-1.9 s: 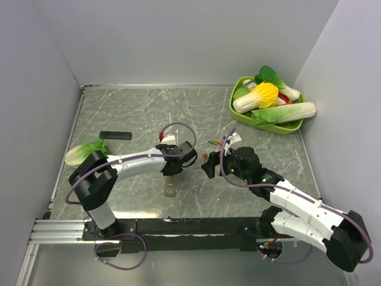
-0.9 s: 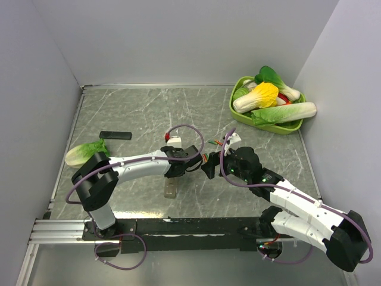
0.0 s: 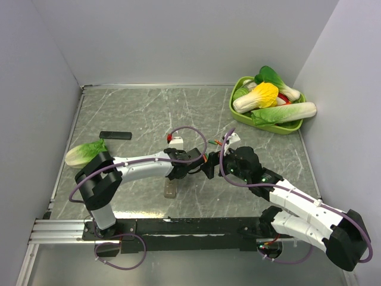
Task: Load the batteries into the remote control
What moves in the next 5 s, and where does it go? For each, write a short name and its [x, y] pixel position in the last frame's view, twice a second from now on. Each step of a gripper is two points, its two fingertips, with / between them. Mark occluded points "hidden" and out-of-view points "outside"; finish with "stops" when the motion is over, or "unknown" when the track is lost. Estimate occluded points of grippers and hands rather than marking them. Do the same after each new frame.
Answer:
robot's left gripper: [169, 171]/[173, 170] [168, 171]/[173, 171] [168, 172]/[173, 171] [168, 170]/[173, 170] [168, 170]/[173, 170] [168, 172]/[173, 171] [168, 172]/[173, 172] [168, 172]/[174, 172] [167, 172]/[177, 172] [152, 173]/[170, 168] [145, 188]/[161, 180]
robot's right gripper: [201, 166]/[217, 160] [201, 166]/[217, 160] [201, 165]/[216, 159] [201, 165]/[216, 159] [201, 165]/[216, 159] [201, 165]/[217, 159] [201, 165]/[217, 159] [202, 165]/[217, 159] [202, 166]/[217, 159] [190, 169]/[204, 161] [172, 171]/[180, 162]

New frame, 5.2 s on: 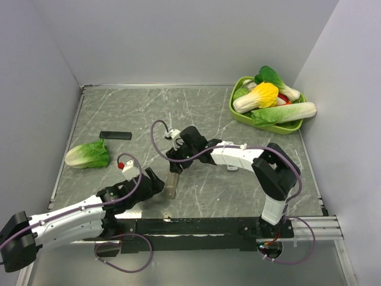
white remote control with grey-beige back: [172, 185] [172, 185] [172, 184] [172, 184] [172, 184] [173, 179] [173, 174] [173, 169] [187, 158] [211, 157] [238, 162]
robot's left gripper: [148, 190]/[163, 183] [151, 191]/[166, 184] [154, 182]/[173, 177] [163, 179]/[180, 178] [169, 177]/[179, 178] [169, 168]/[179, 166] [169, 158]/[175, 157] [170, 158]/[174, 158] [147, 151]/[158, 149] [117, 152]/[135, 145] [114, 153]/[133, 147]
robot's right gripper: [171, 171]/[177, 163] [172, 173]/[176, 168] [177, 162]/[189, 153] [200, 157]/[216, 155] [204, 158]/[218, 157] [195, 166]/[205, 162] [179, 174]/[180, 167] [172, 174]/[171, 171] [178, 169]/[179, 166] [232, 163]/[242, 163] [248, 167]/[258, 168]

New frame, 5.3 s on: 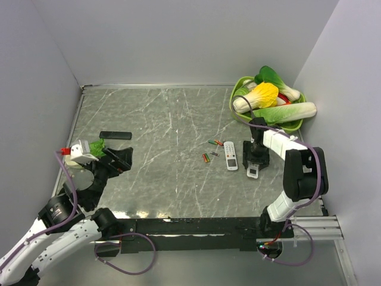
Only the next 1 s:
robot's left gripper: [112, 154]/[131, 147] [111, 153]/[130, 147] [99, 154]/[116, 146]
robot's right gripper: [246, 168]/[260, 169] [244, 143]/[263, 145] [255, 149]/[275, 146]

